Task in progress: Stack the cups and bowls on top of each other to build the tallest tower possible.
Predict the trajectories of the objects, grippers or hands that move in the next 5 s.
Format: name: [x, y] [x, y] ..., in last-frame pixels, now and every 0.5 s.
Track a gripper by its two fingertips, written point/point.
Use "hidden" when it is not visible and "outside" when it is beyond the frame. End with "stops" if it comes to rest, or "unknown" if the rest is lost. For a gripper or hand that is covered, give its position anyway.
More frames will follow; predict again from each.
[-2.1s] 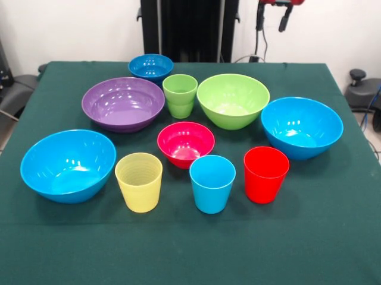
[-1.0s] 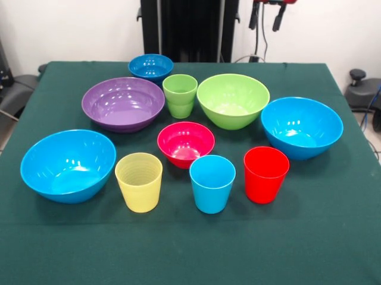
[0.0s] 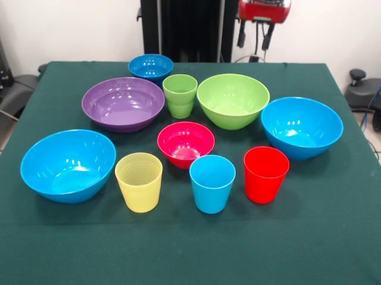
gripper: [265, 49]/[247, 47] [264, 73]/[246, 71] [271, 66]/[253, 64] [277, 55]/[258, 53] [284, 55]/[265, 54] [292, 51]/[273, 50] [294, 52]/[276, 51] [294, 48]/[275, 48] stops

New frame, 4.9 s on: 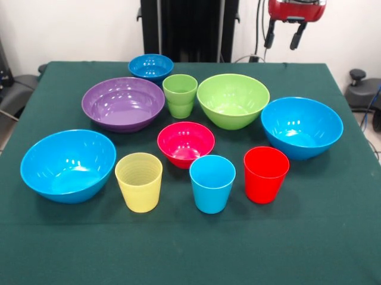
gripper: [293, 48]/[274, 47] [290, 47]/[272, 46] [290, 47]/[271, 46] [290, 48]/[271, 47] [292, 47]/[273, 46] [290, 47]/[272, 46] [285, 47]/[267, 45] [285, 44]/[267, 43] [286, 43]/[268, 42] [281, 43]/[263, 41] [281, 43]/[263, 41]

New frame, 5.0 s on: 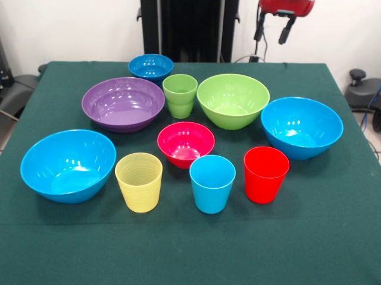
gripper: [281, 43]/[263, 41] [281, 43]/[264, 41] [283, 42]/[265, 40] [283, 42]/[265, 40] [289, 40]/[272, 37] [314, 30]/[297, 26] [317, 20]/[300, 13] [306, 22]/[287, 14] [267, 46]/[248, 41] [278, 39]/[260, 36] [289, 36]/[270, 33]

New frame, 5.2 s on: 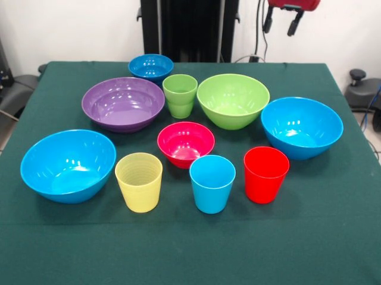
gripper: [290, 34]/[272, 32] [295, 28]/[276, 27] [296, 30]/[278, 28] [294, 38]/[276, 36] [294, 38]/[276, 37] [287, 39]/[270, 38] [270, 49]/[253, 47] [253, 48]/[237, 46] [243, 52]/[227, 54] [248, 55]/[233, 59] [259, 55]/[246, 61]

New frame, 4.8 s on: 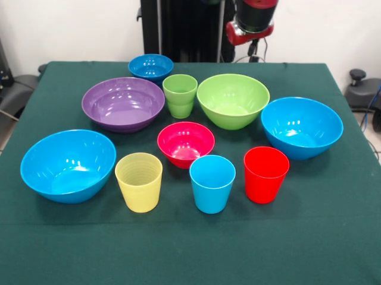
gripper: [252, 54]/[238, 59] [262, 59]/[250, 65] [281, 60]/[273, 65] [297, 60]/[290, 64] [270, 56]/[263, 58] [244, 55]/[234, 55] [234, 62]/[223, 62] [245, 69]/[234, 69] [248, 70]/[236, 70] stops

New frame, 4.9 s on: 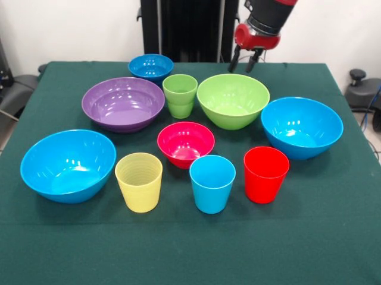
gripper: [248, 71]/[236, 71] [257, 74]/[243, 74] [271, 75]/[254, 74] [282, 58]/[265, 57] [298, 26]/[280, 24] [300, 12]/[280, 8] [282, 39]/[261, 35] [282, 56]/[262, 55] [287, 61]/[270, 63] [283, 67]/[268, 70] [295, 75]/[282, 79]

